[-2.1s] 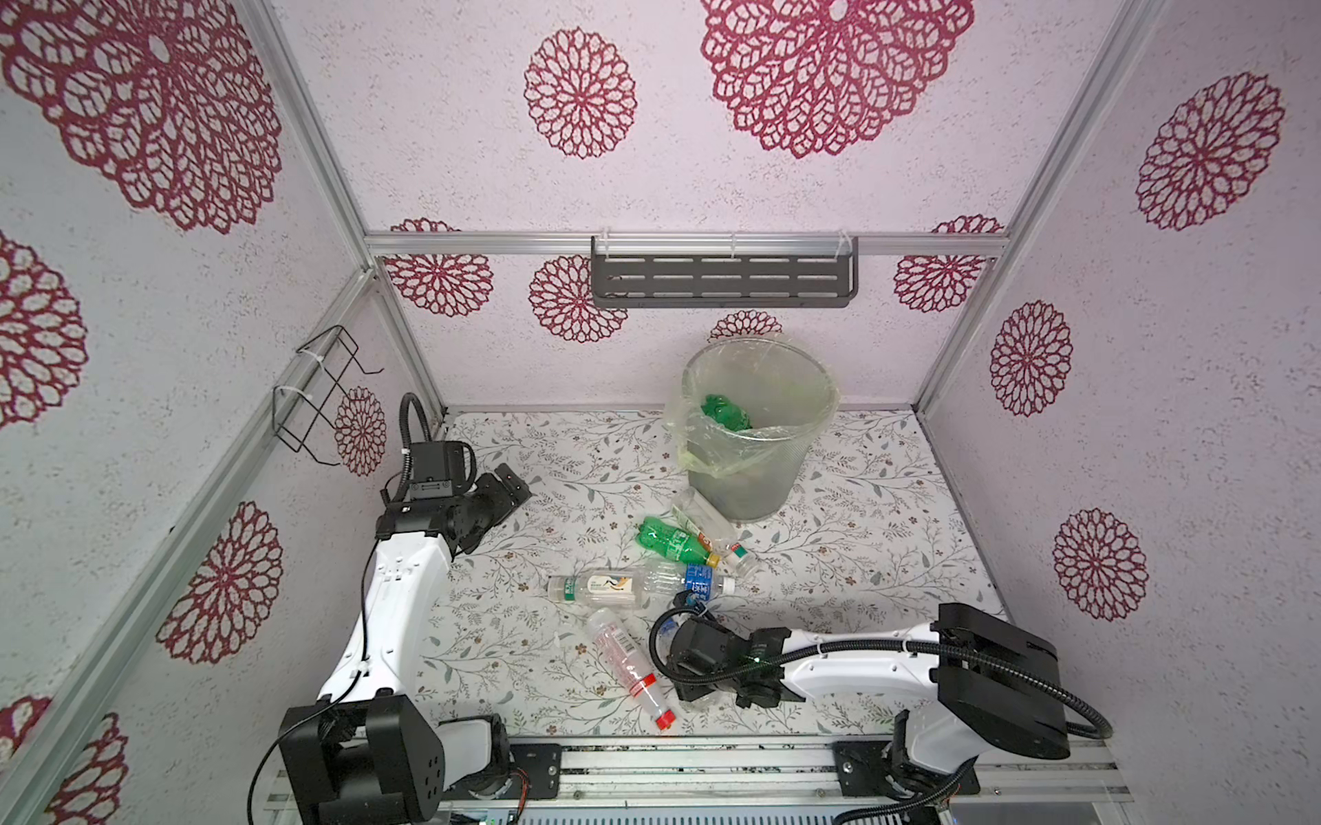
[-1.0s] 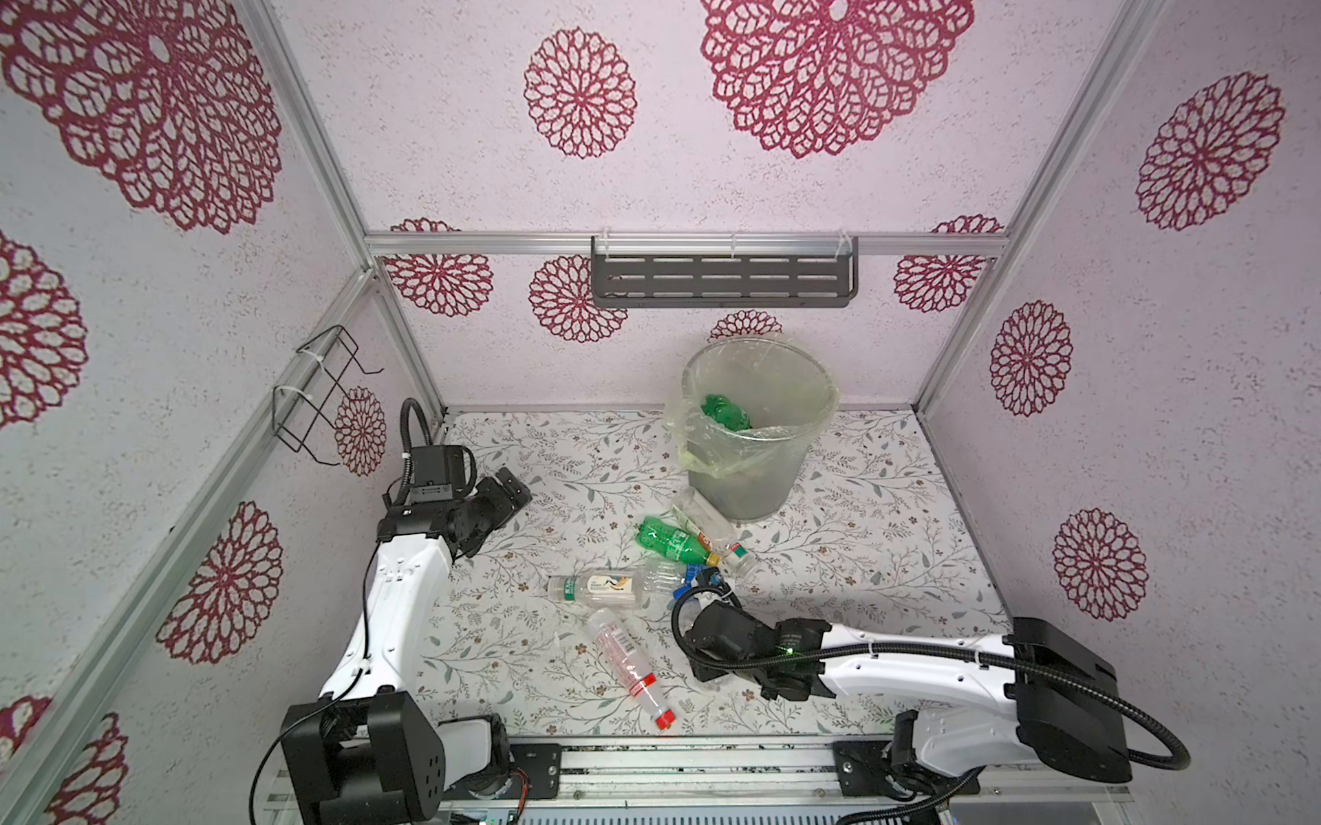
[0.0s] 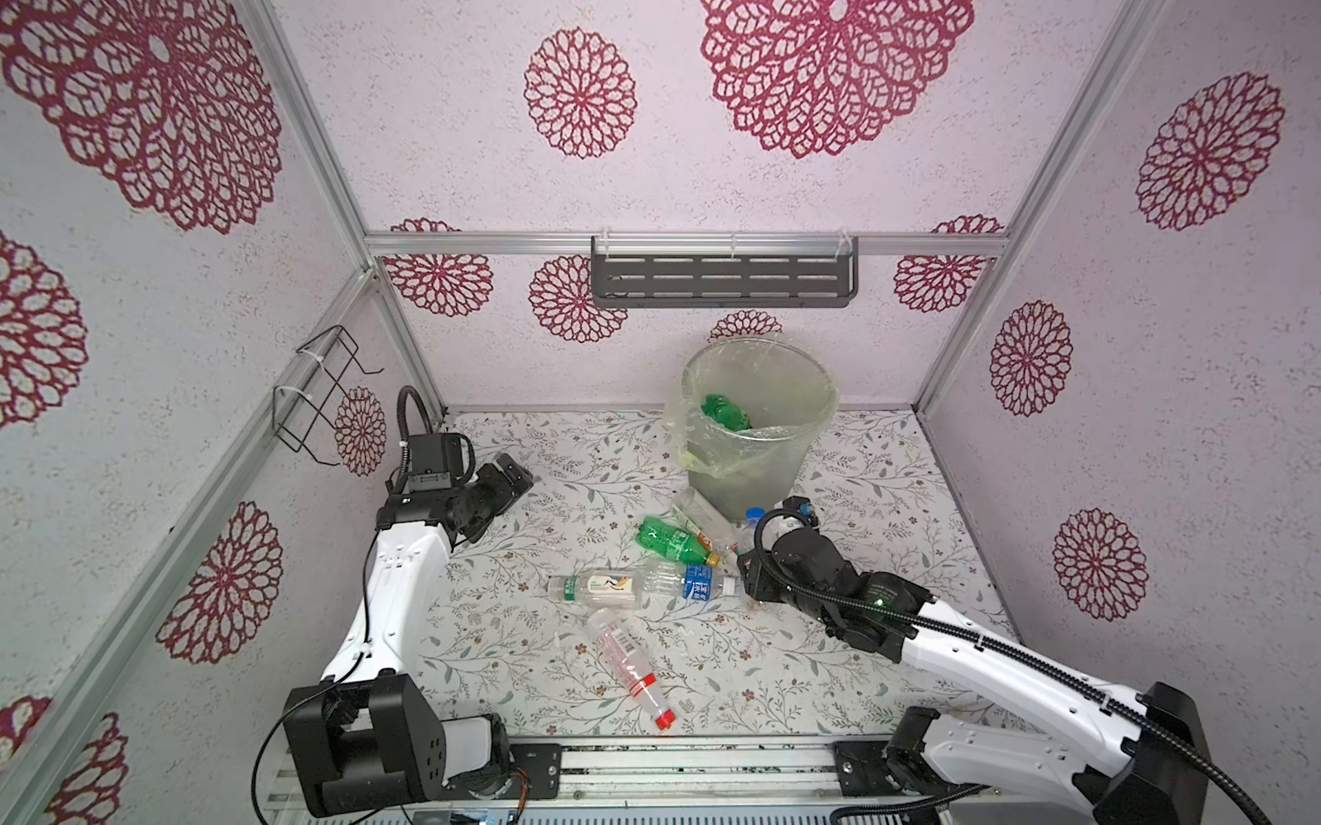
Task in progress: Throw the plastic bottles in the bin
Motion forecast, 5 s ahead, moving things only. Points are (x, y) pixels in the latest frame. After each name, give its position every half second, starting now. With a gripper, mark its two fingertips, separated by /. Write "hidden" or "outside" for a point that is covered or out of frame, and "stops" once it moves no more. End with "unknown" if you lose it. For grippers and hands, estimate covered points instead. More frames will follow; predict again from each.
clear bottle with blue cap: (751, 553) (791, 523) (822, 499) (842, 487) (819, 429) (727, 408) (751, 423) stops
robot's left gripper: (493, 512)/(530, 475) (501, 490)/(537, 455) (508, 498)/(542, 463) (509, 499)/(543, 464) (509, 499)/(543, 464) (499, 502)/(532, 465) (500, 502)/(531, 465) (491, 505)/(524, 468) (488, 507)/(520, 468) (500, 513)/(535, 476) (515, 527)/(553, 489)
robot's right gripper: (740, 560)/(766, 564) (774, 531)/(800, 539) (807, 479)/(833, 490) (821, 488)/(847, 498) (800, 434)/(827, 443) (742, 335)/(796, 353) (788, 413)/(841, 430) (793, 488)/(844, 507) (787, 523)/(835, 544) stops

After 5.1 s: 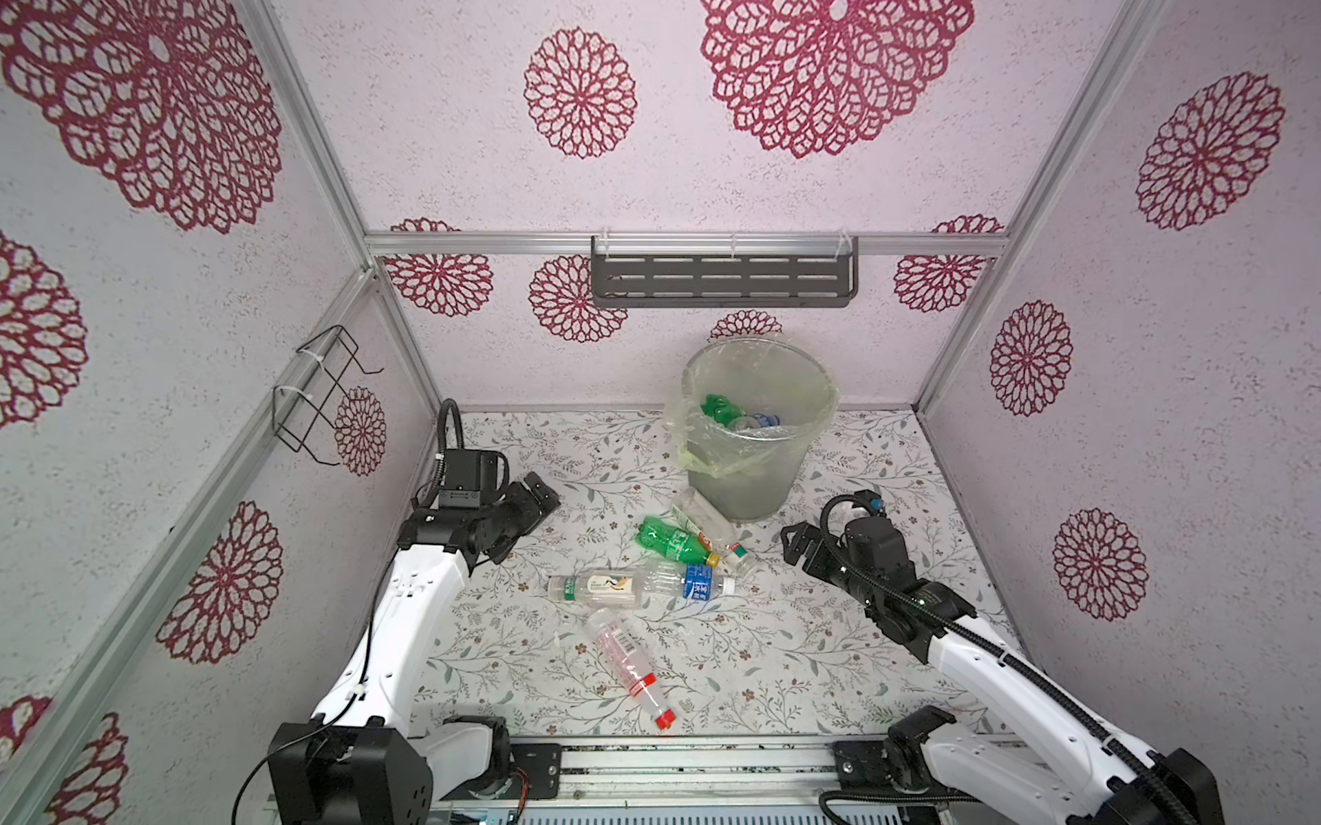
clear bottle with red cap: (630, 666) (630, 666) (630, 666) (630, 666) (631, 668) (638, 674) (640, 674) (642, 673) (646, 670) (654, 658) (656, 637)
robot's left gripper: (518, 533)/(556, 495) (541, 564)/(582, 528) (563, 595)/(607, 561) (577, 616)/(623, 584) (587, 626)/(634, 598) (589, 634)/(638, 607) (594, 637)/(642, 613) (606, 635)/(639, 621) (618, 625)/(645, 614) (631, 609)/(658, 600) (636, 585)/(664, 577)

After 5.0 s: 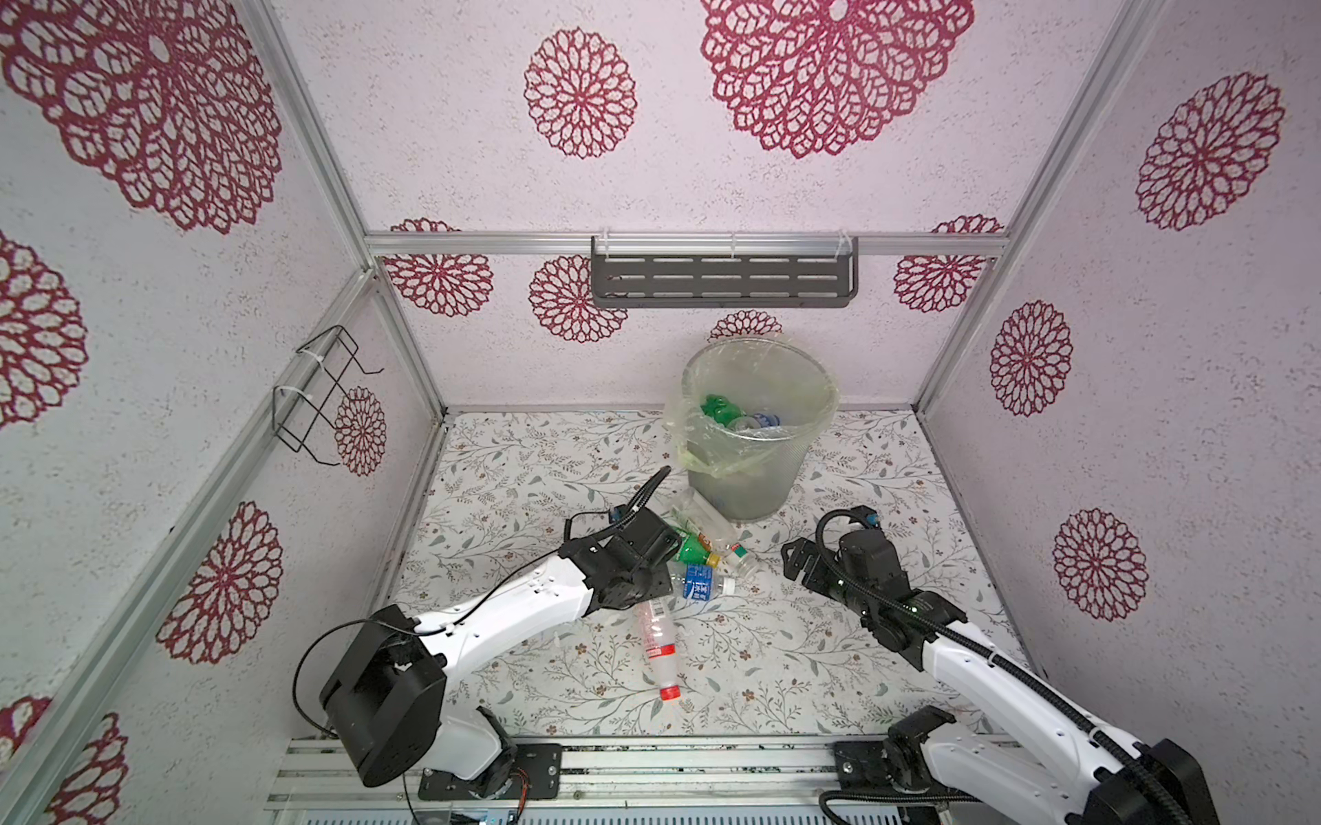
clear bottle with red cap: (656, 637) (648, 608) (646, 564) (632, 534) (609, 512) (616, 450) (670, 404) (653, 430) (590, 479) (593, 438) (598, 406)
robot's left gripper: (636, 585)/(664, 577) (622, 556)/(649, 545) (612, 513)/(636, 499) (596, 480)/(618, 464) (566, 462)/(585, 444) (570, 419)/(585, 399) (672, 312)/(694, 275) (664, 278)/(690, 239) (531, 415)/(557, 374) (510, 421)/(544, 391) (523, 464)/(553, 431)

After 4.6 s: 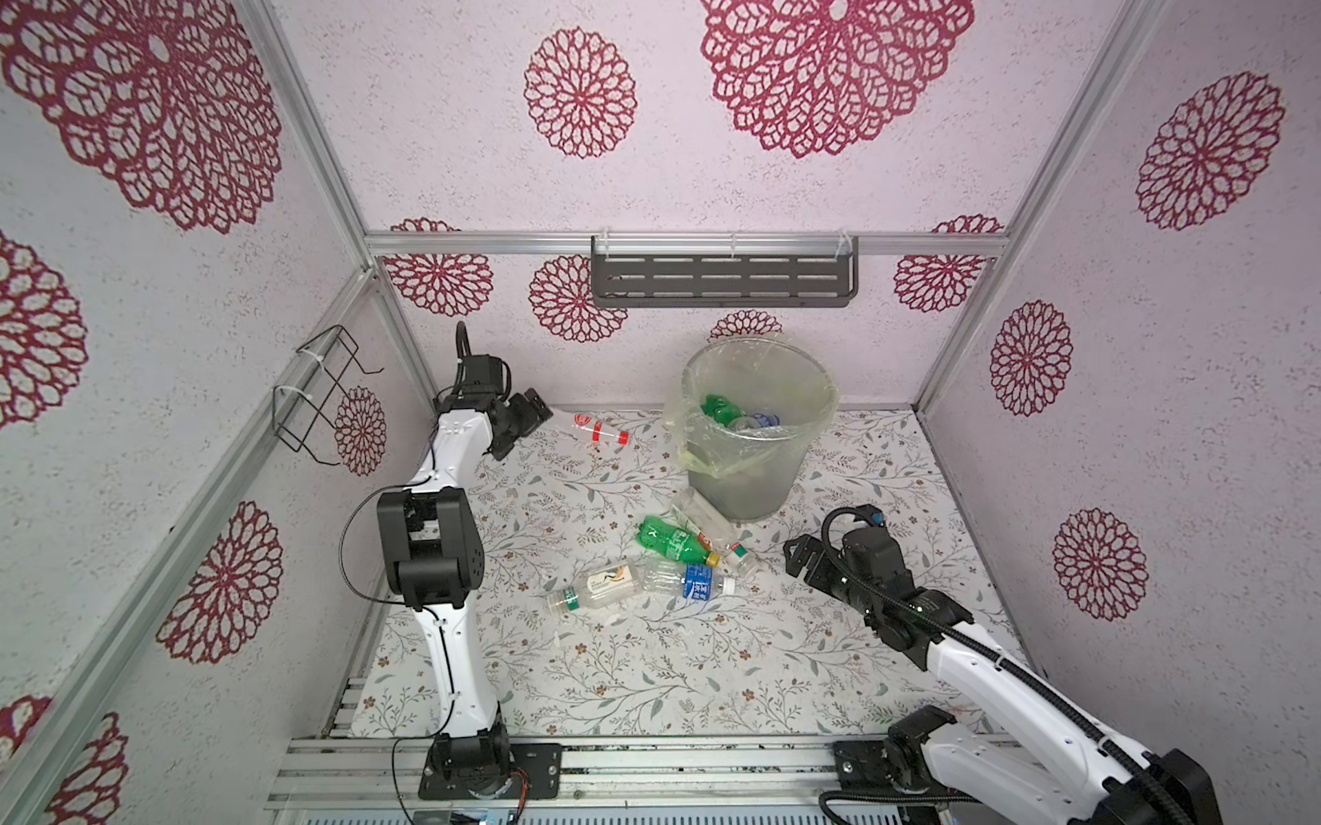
clear bottle with red cap: (594, 429) (599, 404) (602, 410) (605, 413) (609, 411) (612, 410) (610, 416) (592, 411) (607, 399) (633, 390) (677, 400)
robot's left gripper: (514, 440)/(548, 411) (530, 461)/(557, 428) (565, 448)/(580, 412) (574, 420)/(584, 385) (578, 416)/(585, 382) (583, 410)/(586, 385) (583, 414)/(584, 398) (566, 413)/(566, 397) (541, 391)/(545, 373) (593, 386)/(602, 369) (687, 330)/(705, 304)
robot's right gripper: (786, 546)/(830, 569) (784, 550)/(829, 572) (785, 551)/(830, 574) (783, 559)/(829, 582) (780, 558)/(826, 581) (776, 557)/(823, 579) (777, 555)/(824, 578) (785, 556)/(830, 578) (795, 564)/(841, 587) (800, 568)/(847, 592) (807, 571)/(853, 595)

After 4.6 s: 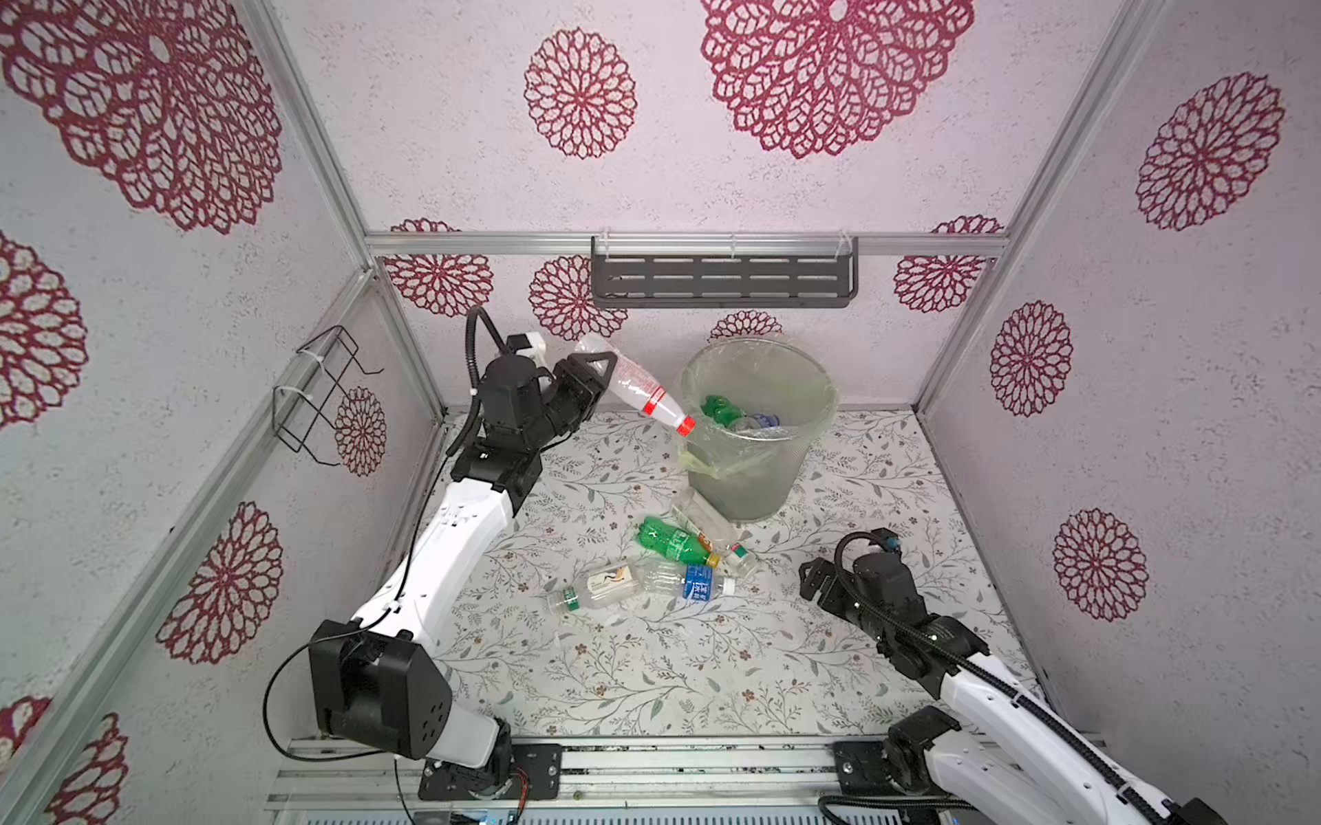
clear bottle with red cap: (638, 388) (687, 404) (736, 419) (766, 429) stops
robot's left gripper: (605, 374)/(614, 357) (707, 329)/(733, 295) (644, 310)/(669, 270) (569, 385)/(590, 345) (529, 441)/(551, 401) (503, 486)/(524, 445) (501, 488)/(521, 446) (498, 487)/(517, 445) (498, 487)/(517, 445) (499, 491)/(518, 449) (504, 502)/(522, 459)
robot's right gripper: (802, 568)/(848, 592) (807, 570)/(854, 594) (804, 574)/(852, 595) (776, 570)/(826, 580) (720, 578)/(768, 562) (688, 588)/(728, 559) (675, 596)/(711, 562) (672, 604)/(705, 570) (683, 611)/(709, 585) (689, 615)/(713, 593) (696, 609)/(722, 591)

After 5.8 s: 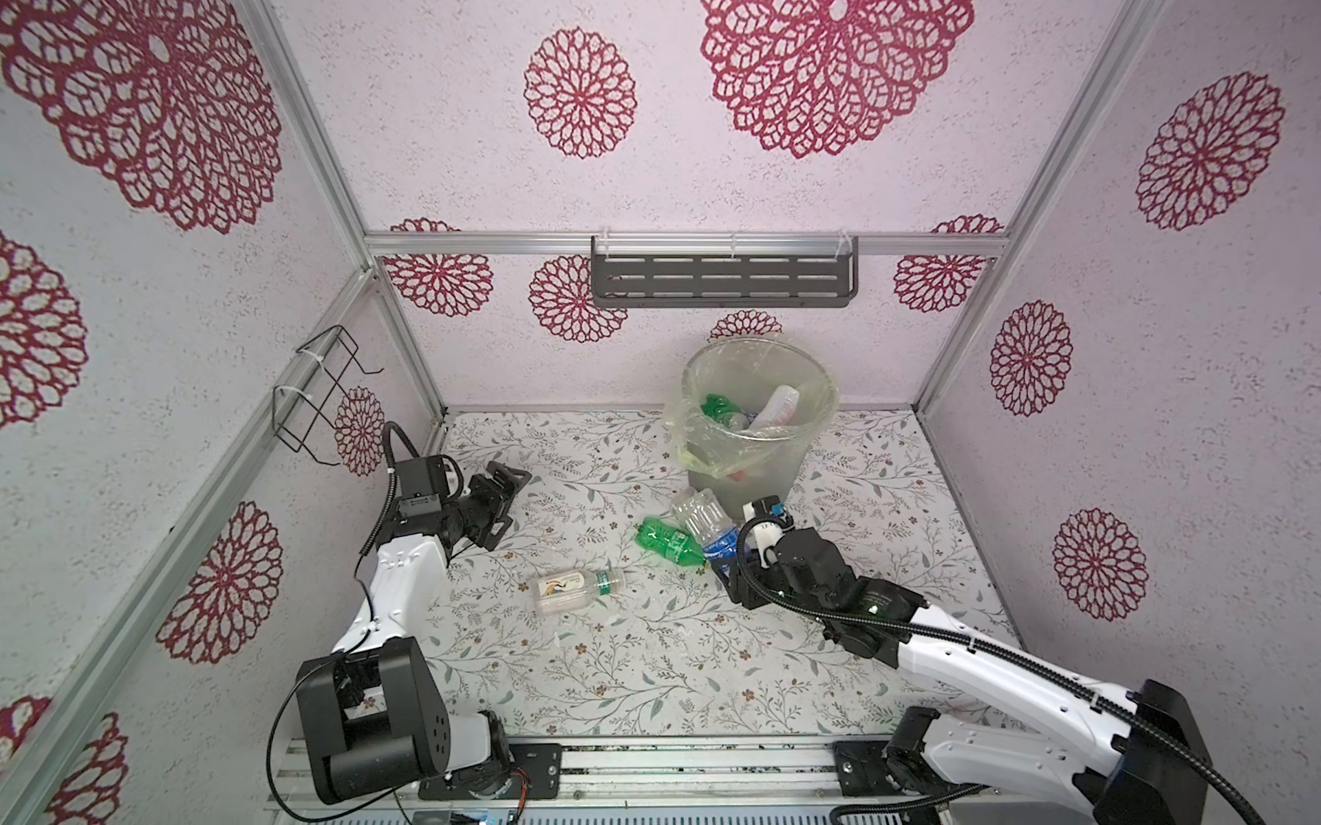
blue-label bottle with white cap: (714, 532) (754, 516) (815, 502) (840, 456) (797, 372) (729, 398) stops
robot's left gripper: (512, 518)/(530, 475) (513, 516)/(531, 474) (514, 515)/(532, 474) (515, 515)/(533, 474) (514, 513)/(532, 471) (510, 510)/(531, 469) (511, 528)/(537, 488) (527, 533)/(566, 500) (546, 558)/(590, 532) (560, 587)/(607, 566) (564, 601)/(613, 585)
robot's right gripper: (713, 565)/(743, 557) (740, 547)/(772, 542) (807, 523)/(840, 526) (827, 525)/(860, 530) (768, 369)/(829, 381) (784, 416)/(843, 425) (795, 480)/(851, 488) (797, 513)/(850, 524) (796, 529)/(847, 541) (794, 533)/(843, 546) (793, 537)/(842, 551)

